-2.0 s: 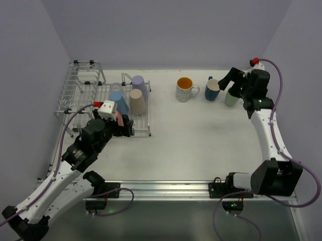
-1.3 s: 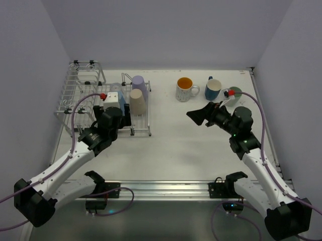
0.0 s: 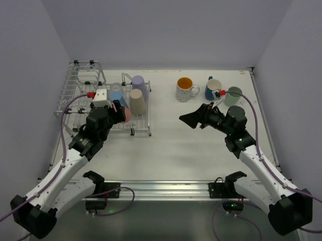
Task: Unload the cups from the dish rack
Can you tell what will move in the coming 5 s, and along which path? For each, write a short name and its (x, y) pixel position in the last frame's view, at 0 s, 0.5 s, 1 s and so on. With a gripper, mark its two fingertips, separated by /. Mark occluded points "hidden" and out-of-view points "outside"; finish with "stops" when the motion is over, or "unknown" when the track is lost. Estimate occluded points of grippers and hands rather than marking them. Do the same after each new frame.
pink cup: (122, 113) (134, 107) (148, 111) (176, 99) (217, 76) (238, 77) (239, 84) (236, 89) (234, 93) (234, 93) hidden
robot's left gripper: (110, 108)/(123, 107) (131, 103)/(139, 105) (142, 105)/(146, 109) (135, 104)/(145, 109) (122, 115)/(137, 123) (126, 123)/(140, 134) (127, 124)/(141, 135) (128, 125)/(142, 135) (127, 124)/(142, 134) (126, 124)/(141, 133) (122, 114)/(140, 119)
robot's right gripper: (180, 117)/(187, 115) (162, 120)/(165, 117) (158, 113)/(158, 110) (159, 105)/(159, 105) (215, 71)/(215, 71) (236, 69)/(236, 69) (237, 79)/(237, 79) (233, 80)/(233, 80) (230, 86)/(230, 86) (224, 82)/(237, 84) (206, 83)/(220, 86)

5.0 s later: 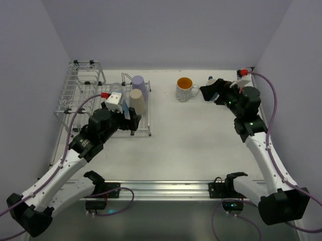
beige cup: (137, 102) (137, 102) (137, 102) (137, 104) (141, 98) (153, 104) (167, 101) (187, 100) (194, 103) (191, 106) (191, 106)
robot's left gripper: (123, 112)/(140, 116) (127, 98)/(145, 100) (128, 94)/(145, 96) (128, 95)/(141, 97) (124, 91)/(136, 93) (138, 97)/(145, 100) (132, 105)/(145, 108) (120, 116)/(136, 117) (117, 114)/(135, 115) (114, 107)/(132, 106) (105, 102)/(124, 99)
robot's right gripper: (202, 87)/(216, 89) (186, 113)/(194, 111) (183, 115)/(190, 113) (175, 119)/(182, 115) (159, 120)/(165, 117) (156, 108)/(159, 105) (163, 102)/(164, 102) (183, 110)/(184, 109) (188, 107)/(189, 107) (181, 109)/(191, 104) (179, 102)/(195, 95)

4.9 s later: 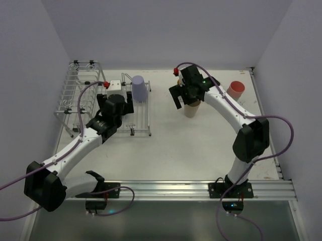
light blue cup: (119, 103) (119, 103) (121, 104) (136, 106) (145, 106) (154, 102) (182, 87) (202, 92) (198, 94) (194, 99) (192, 102)
robot's left gripper: (109, 103)/(128, 101) (106, 99)/(124, 96) (112, 94)/(124, 92) (120, 91)/(128, 91) (132, 98)/(134, 98) (138, 101)/(141, 102) (115, 101)/(131, 105) (114, 119)/(131, 123) (114, 120)/(131, 125) (115, 120)/(132, 125) (117, 110)/(134, 111)
robot's right gripper: (178, 106)/(194, 99) (180, 98)/(197, 92) (170, 105)/(185, 100) (157, 108)/(164, 104) (155, 108)/(158, 105) (151, 106)/(152, 106) (186, 78)/(187, 78) (196, 91)/(197, 91) (190, 95)/(191, 95) (188, 99)/(189, 99) (181, 97)/(195, 93)

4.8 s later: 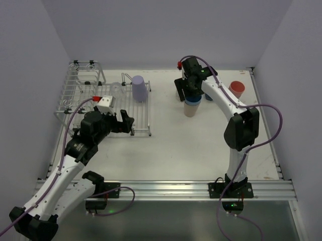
lavender cup: (139, 88) (139, 88) (139, 88) (139, 88) (138, 78) (151, 97) (158, 93) (170, 85) (180, 88) (190, 91) (194, 95)
robot's left gripper: (117, 116)/(133, 119) (123, 94)/(140, 94) (132, 76)/(148, 77) (134, 79)/(145, 81) (127, 68)/(140, 68) (138, 88)/(145, 90) (146, 96)/(149, 99) (120, 95)/(133, 100) (112, 118)/(129, 122) (113, 119)/(131, 123) (115, 119)/(133, 123)
robot's right gripper: (183, 100)/(194, 96) (179, 95)/(197, 90) (171, 109)/(185, 104) (168, 108)/(182, 103) (167, 108)/(179, 103) (162, 106)/(168, 101) (158, 103)/(159, 102) (168, 81)/(169, 81) (192, 81)/(193, 81) (191, 88)/(192, 87) (186, 96)/(190, 95)

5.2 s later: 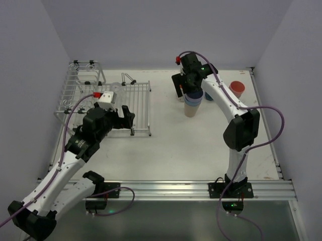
clear glass tumbler: (117, 92) hidden (117, 92) hidden hidden (131, 89) (152, 96) (157, 102) (165, 105) (190, 116) hidden
robot's left gripper: (116, 112)/(134, 114) (117, 102)/(135, 100) (113, 99)/(130, 95) (110, 90)/(126, 87) (113, 90)/(127, 88) (128, 87)/(141, 85) (149, 93)/(153, 93) (157, 98)/(158, 98) (153, 99)/(159, 100) (121, 100)/(136, 105) (108, 116)/(126, 121)
robot's right gripper: (180, 95)/(193, 91) (177, 97)/(193, 91) (171, 104)/(184, 97) (167, 106)/(180, 99) (165, 107)/(177, 101) (165, 108)/(174, 105) (161, 105)/(166, 103) (155, 105)/(156, 105) (164, 107)/(164, 107) (192, 129)/(193, 129) (206, 123)/(206, 123)

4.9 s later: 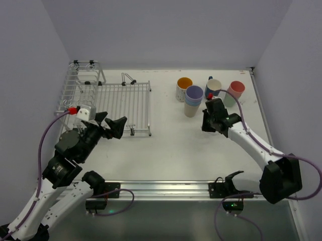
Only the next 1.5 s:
robot's left gripper: (108, 112)/(126, 118) (106, 119)/(124, 125) (108, 120)/(126, 125) (109, 103)/(127, 110)
robot's right gripper: (204, 128)/(204, 128) (207, 115)/(208, 115) (203, 112)/(215, 114) (220, 97)/(238, 100)

